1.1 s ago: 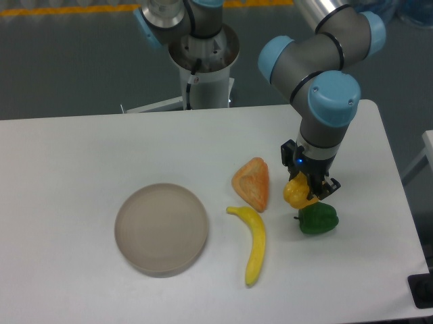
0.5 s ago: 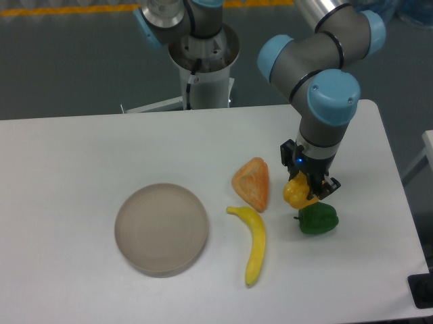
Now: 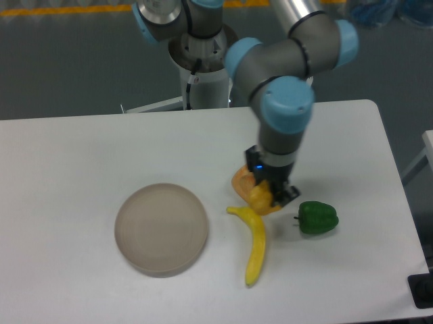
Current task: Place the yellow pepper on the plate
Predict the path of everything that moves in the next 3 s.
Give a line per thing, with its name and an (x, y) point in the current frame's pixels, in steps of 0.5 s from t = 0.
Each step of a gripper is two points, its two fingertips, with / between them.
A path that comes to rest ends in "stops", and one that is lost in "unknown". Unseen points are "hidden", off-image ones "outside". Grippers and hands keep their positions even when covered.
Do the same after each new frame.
yellow pepper: (265, 198) (211, 207) (182, 216) (171, 223) (161, 231) stops
gripper: (268, 200)/(260, 192) (207, 208)/(201, 200) (171, 220)/(165, 211) (166, 237)/(146, 209) (237, 221)/(208, 196) (305, 200)/(277, 173) (316, 193)/(290, 165)

